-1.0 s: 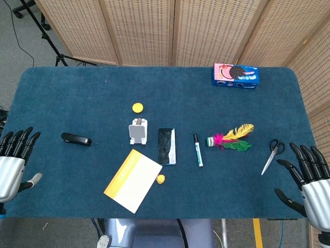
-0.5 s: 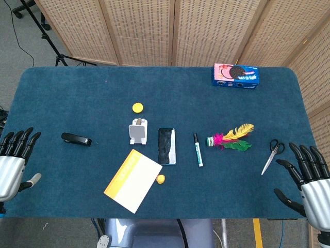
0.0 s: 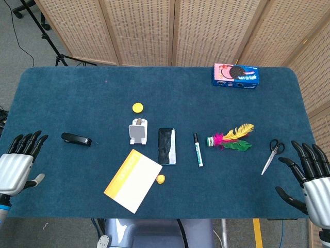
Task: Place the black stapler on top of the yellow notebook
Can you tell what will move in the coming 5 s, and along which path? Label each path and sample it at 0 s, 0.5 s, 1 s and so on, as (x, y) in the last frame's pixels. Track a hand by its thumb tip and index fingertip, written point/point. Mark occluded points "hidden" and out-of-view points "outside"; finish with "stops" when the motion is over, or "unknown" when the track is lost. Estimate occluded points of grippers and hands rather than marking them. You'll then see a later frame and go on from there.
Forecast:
left robot hand: (43, 175)/(47, 136) (46, 166)/(53, 134) (50, 159)/(59, 136) (54, 152)/(62, 137) (58, 147)/(65, 132) (65, 145)/(73, 127) (69, 147)/(77, 130) (68, 146)/(76, 132) (67, 146)/(73, 135) (68, 144)/(73, 134) (73, 140)/(78, 129)

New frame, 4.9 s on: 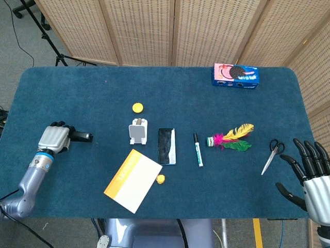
black stapler: (78, 136) (95, 138) (117, 150) (132, 162) (135, 171) (134, 177) (129, 178) stops
left robot hand: (70, 140)/(75, 129) (85, 141)/(92, 131) (106, 153)/(114, 142) (121, 164)/(130, 153) (126, 173)/(136, 162) (127, 178)/(137, 168) (123, 178)/(133, 166) (117, 173)/(130, 156) (92, 160)/(107, 132) (60, 163)/(64, 129) (40, 171)/(40, 135)
right robot hand: (277, 183)/(280, 156) (280, 183)/(285, 154) (282, 182)/(288, 154) (285, 181)/(292, 152) (287, 181)/(295, 151) (288, 181)/(296, 151) (287, 180)/(296, 151) (287, 180)/(296, 151) (285, 181)/(294, 152) (281, 183)/(288, 154) (280, 184)/(286, 155)

